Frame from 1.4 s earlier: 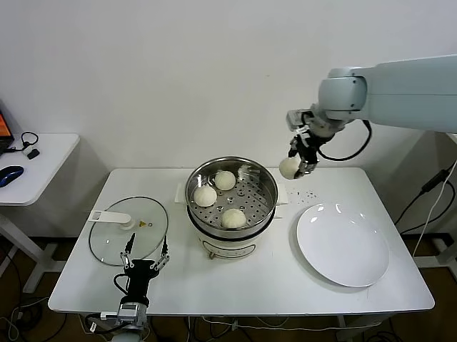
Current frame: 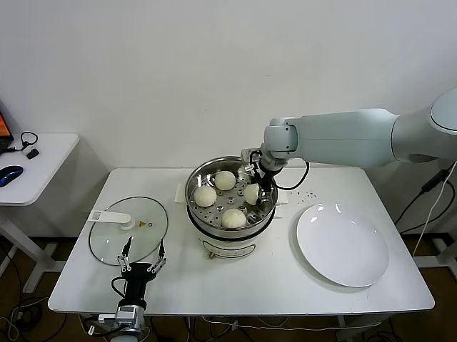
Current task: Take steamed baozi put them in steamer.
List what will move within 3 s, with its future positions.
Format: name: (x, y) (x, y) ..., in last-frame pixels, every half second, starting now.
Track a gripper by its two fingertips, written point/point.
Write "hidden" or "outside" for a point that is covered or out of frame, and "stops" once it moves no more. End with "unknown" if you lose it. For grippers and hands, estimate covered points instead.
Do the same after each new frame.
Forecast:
robot's right gripper: (252, 184)/(257, 202) (255, 175)/(260, 199) (275, 156)/(278, 182) (294, 137)/(285, 162) (304, 131)/(283, 150) (320, 134)/(292, 147) (350, 162)/(319, 168)

